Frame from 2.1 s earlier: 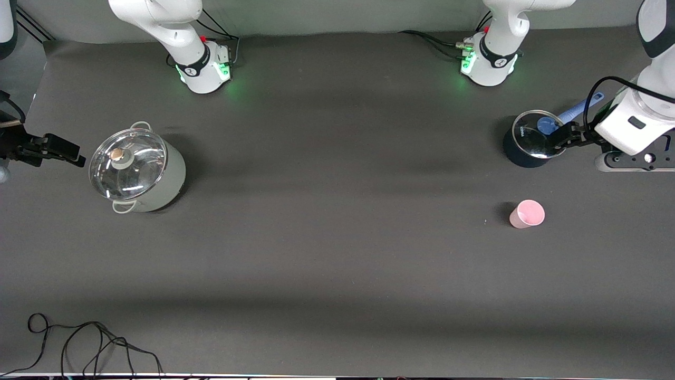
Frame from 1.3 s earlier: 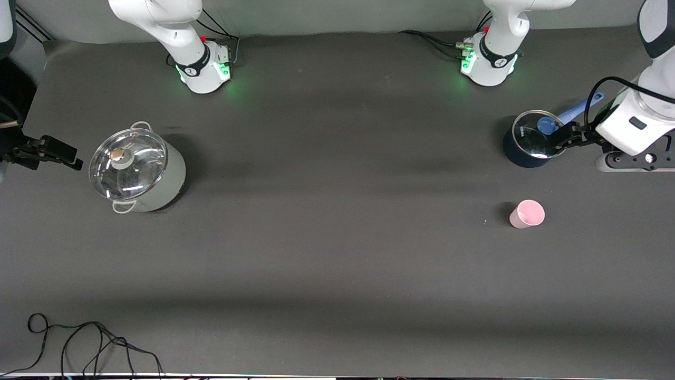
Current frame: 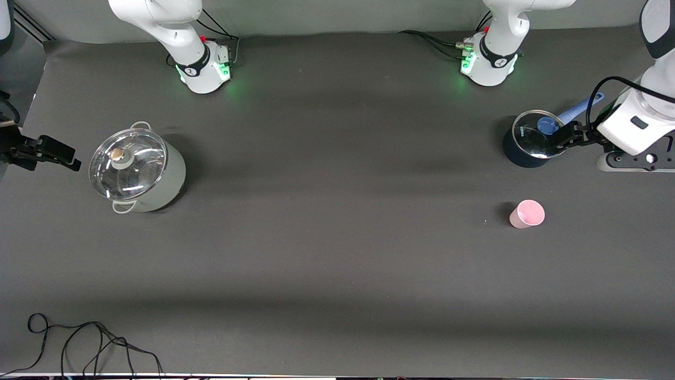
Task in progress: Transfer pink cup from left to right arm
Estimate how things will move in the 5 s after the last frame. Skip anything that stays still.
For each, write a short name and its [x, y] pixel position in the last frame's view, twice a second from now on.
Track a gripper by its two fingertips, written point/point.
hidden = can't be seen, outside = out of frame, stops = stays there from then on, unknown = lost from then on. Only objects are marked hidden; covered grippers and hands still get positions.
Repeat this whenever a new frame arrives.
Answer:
robot's left gripper: [558, 149]/[603, 150] [560, 149]/[605, 150] [560, 149]/[605, 150] [560, 149]/[605, 150] [559, 149]/[605, 150] [567, 141]/[611, 159] [611, 148]/[637, 184] [622, 164]/[629, 202] [583, 175]/[583, 207] [554, 190]/[556, 218] [551, 201]/[557, 229]

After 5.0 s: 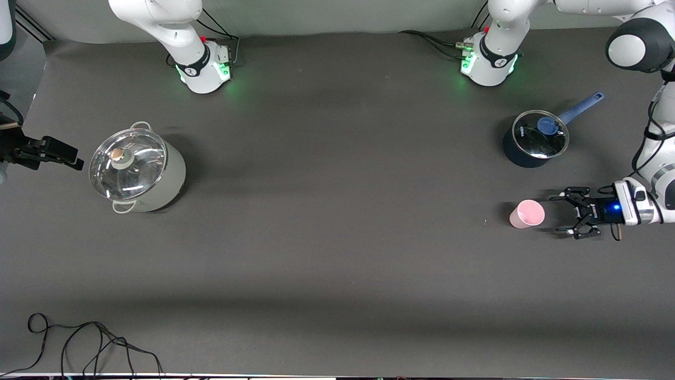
pink cup: [527, 214] [527, 214] [525, 215] [523, 216] [513, 223] [472, 248] [400, 276] [323, 259] [248, 199] [231, 173] [229, 170]
robot's left gripper: [551, 201]/[557, 229] [538, 204]/[545, 231] [525, 206]/[530, 233] [514, 206]/[519, 234] [507, 213]/[511, 233] [455, 243]/[459, 263] [380, 277]/[390, 302] [302, 255]/[316, 282] [228, 193]/[242, 220] [212, 167]/[226, 193] [212, 168]/[227, 193]
robot's right gripper: [40, 166]/[80, 166] [40, 166]/[80, 166] [40, 166]/[80, 166] [39, 166]/[79, 166] [37, 166]/[78, 166] [37, 165]/[78, 166] [37, 165]/[78, 166] [45, 166]/[85, 165] [90, 163]/[129, 159] [113, 166]/[146, 175] [137, 164]/[168, 177]

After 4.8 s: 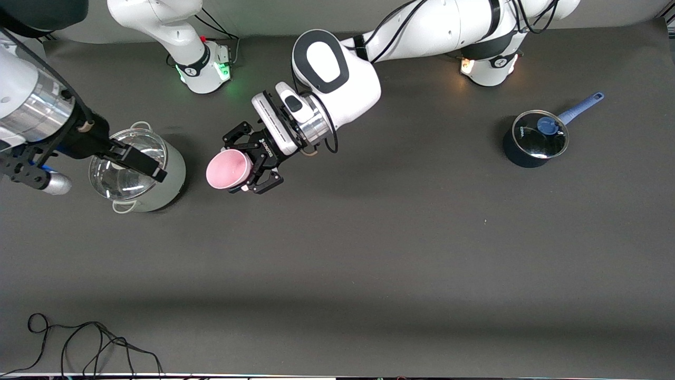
pink cup: [229, 170] [229, 171] [232, 175] [236, 179] [239, 183] [240, 183] [241, 183] [240, 183] [238, 182] [231, 180] [219, 189]
robot's left gripper: [212, 168]/[226, 193] [212, 169]/[227, 194] [213, 169]/[227, 194] [218, 177]/[233, 202] [222, 182]/[237, 206] [222, 182]/[238, 206] [222, 182]/[238, 206] [222, 182]/[238, 206] [221, 180]/[236, 205] [219, 178]/[233, 202] [221, 177]/[242, 210]
robot's right gripper: [131, 165]/[163, 177] [142, 166]/[173, 179] [171, 171]/[201, 188] [159, 173]/[190, 189] [180, 169]/[214, 184] [201, 163]/[227, 185] [215, 174]/[238, 198] [216, 169]/[236, 189] [225, 173]/[228, 177] [223, 171]/[225, 173] [216, 175]/[217, 176]

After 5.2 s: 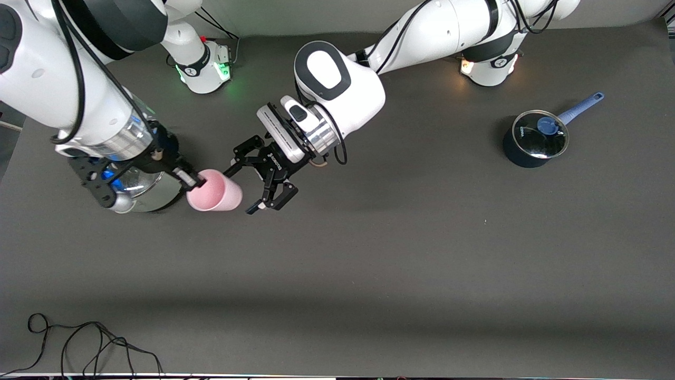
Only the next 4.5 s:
pink cup: [214, 192] [181, 218] [154, 243] [132, 266] [156, 262] [162, 265] stops
robot's left gripper: [223, 179]/[245, 213] [250, 209]/[274, 243] [339, 213]/[346, 252] [462, 163]/[456, 200] [538, 107]/[554, 147] [540, 97]/[585, 111] [532, 117]/[576, 121] [544, 121]/[587, 123] [544, 128]/[588, 127] [543, 140]/[588, 140]
robot's right gripper: [199, 182]/[201, 183] [117, 213]/[118, 215] [66, 249]/[67, 249] [117, 264]/[118, 264] [143, 263]/[144, 263] [149, 266]/[151, 266] [133, 265]/[155, 264] [93, 237]/[125, 235] [51, 205]/[88, 206] [51, 197]/[88, 200]

